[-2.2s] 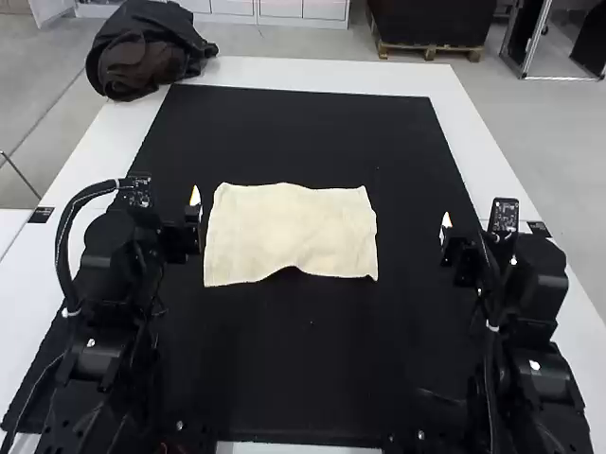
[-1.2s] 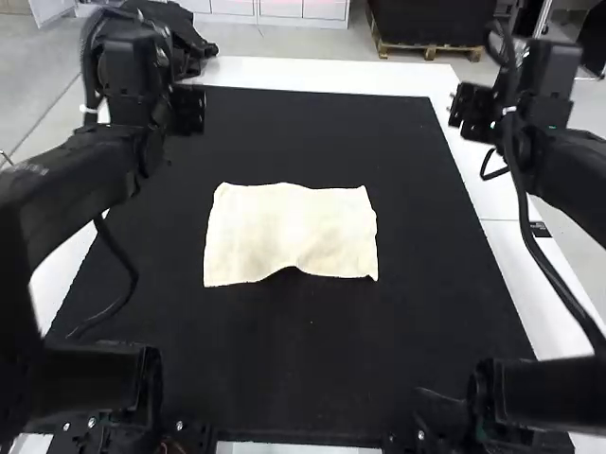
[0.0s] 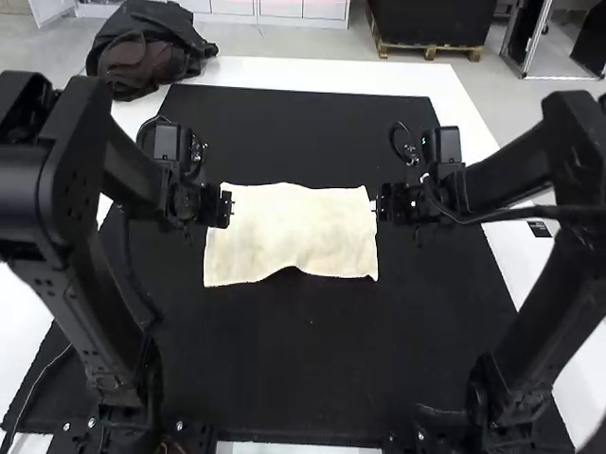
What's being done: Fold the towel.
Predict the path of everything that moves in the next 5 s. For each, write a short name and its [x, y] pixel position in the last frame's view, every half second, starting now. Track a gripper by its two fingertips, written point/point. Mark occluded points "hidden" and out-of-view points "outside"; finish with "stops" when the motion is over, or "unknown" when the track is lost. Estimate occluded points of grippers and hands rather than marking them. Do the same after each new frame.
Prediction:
robot's left gripper: [197, 203]/[232, 204] [202, 204]/[234, 208] [190, 201]/[223, 206] [193, 207]/[225, 212] [194, 200]/[226, 205] [197, 205]/[225, 209] [219, 208]/[219, 208] [216, 204]/[216, 204] [216, 192]/[217, 192] stops
robot's right gripper: [374, 201]/[406, 196] [368, 201]/[398, 196] [361, 201]/[389, 196] [354, 211]/[382, 205] [352, 205]/[379, 199] [351, 205]/[378, 200] [370, 202]/[370, 202] [369, 203]/[369, 203] [377, 187]/[377, 187] [379, 198]/[379, 198] [383, 198]/[383, 198]

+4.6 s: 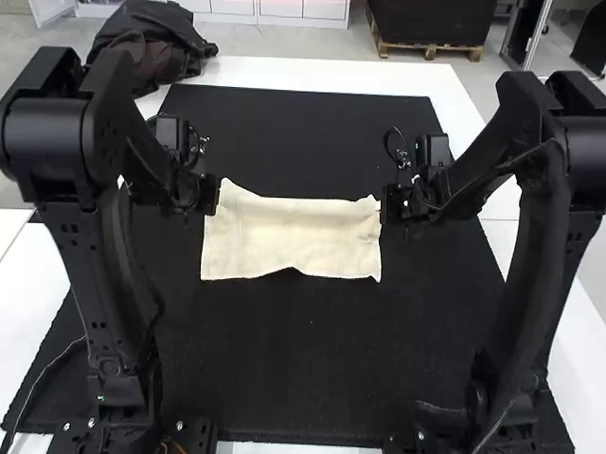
cream towel: [291, 236] [292, 236] [293, 245] [294, 254] stops
robot's left gripper: [215, 193]/[215, 193] [212, 194]/[212, 194] [210, 210]/[210, 210] [209, 235]/[209, 235] [208, 257]/[208, 257] [170, 252]/[207, 254] [156, 239]/[195, 239] [158, 237]/[195, 237] [156, 226]/[194, 226] stops
robot's right gripper: [379, 199]/[379, 199] [383, 201]/[383, 201] [383, 223]/[383, 222] [384, 245]/[384, 245] [384, 267]/[384, 267] [380, 270]/[399, 266] [388, 253]/[416, 250] [374, 248]/[401, 245] [367, 249]/[393, 247] [377, 247]/[384, 246] [372, 244]/[372, 244]

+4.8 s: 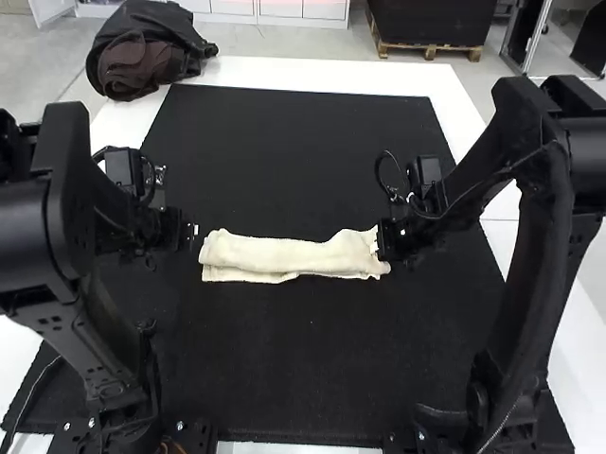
cream towel: [294, 256] [294, 253] [294, 250] [281, 248] [265, 246] [254, 245] [246, 247] [242, 251] [241, 249] [231, 256] [231, 256]
robot's left gripper: [156, 225]/[194, 224] [156, 225]/[194, 224] [155, 224]/[194, 222] [155, 221]/[193, 218] [154, 217]/[192, 214] [154, 214]/[192, 212] [153, 214]/[192, 211] [142, 212]/[182, 207] [131, 213]/[171, 206] [118, 202]/[160, 194] [118, 202]/[160, 195]
robot's right gripper: [372, 244]/[372, 244] [370, 238]/[370, 238] [366, 217]/[366, 217] [324, 197]/[324, 197] [276, 201]/[276, 201] [254, 208]/[254, 208] [237, 214]/[237, 214] [222, 224]/[222, 224] [213, 220]/[214, 219] [189, 210]/[212, 205] [228, 191]/[237, 190]

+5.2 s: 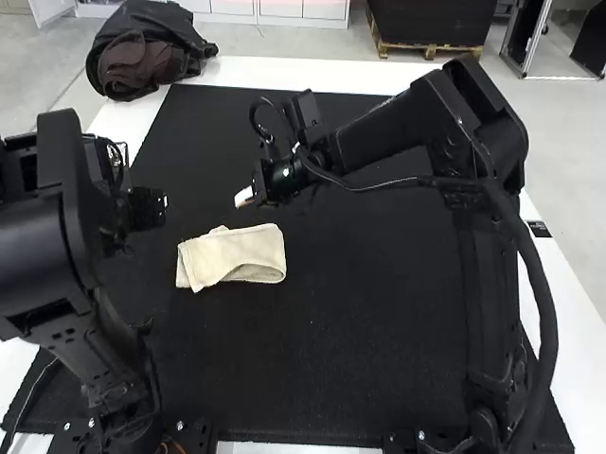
robot's left gripper: [118, 202]/[160, 195] [119, 202]/[160, 195] [119, 202]/[161, 194] [121, 201]/[162, 194] [121, 201]/[163, 194] [123, 199]/[164, 191] [141, 95]/[184, 92] [160, 11]/[209, 12] [145, 27]/[198, 29] [129, 61]/[185, 66] [103, 52]/[172, 68]
robot's right gripper: [236, 195]/[236, 195] [228, 217]/[228, 217] [221, 236]/[221, 236] [214, 249]/[214, 249] [213, 257]/[213, 257] [209, 205]/[209, 205] [296, 1]/[296, 1] outside outside [550, 16]/[551, 15] [544, 18]/outside

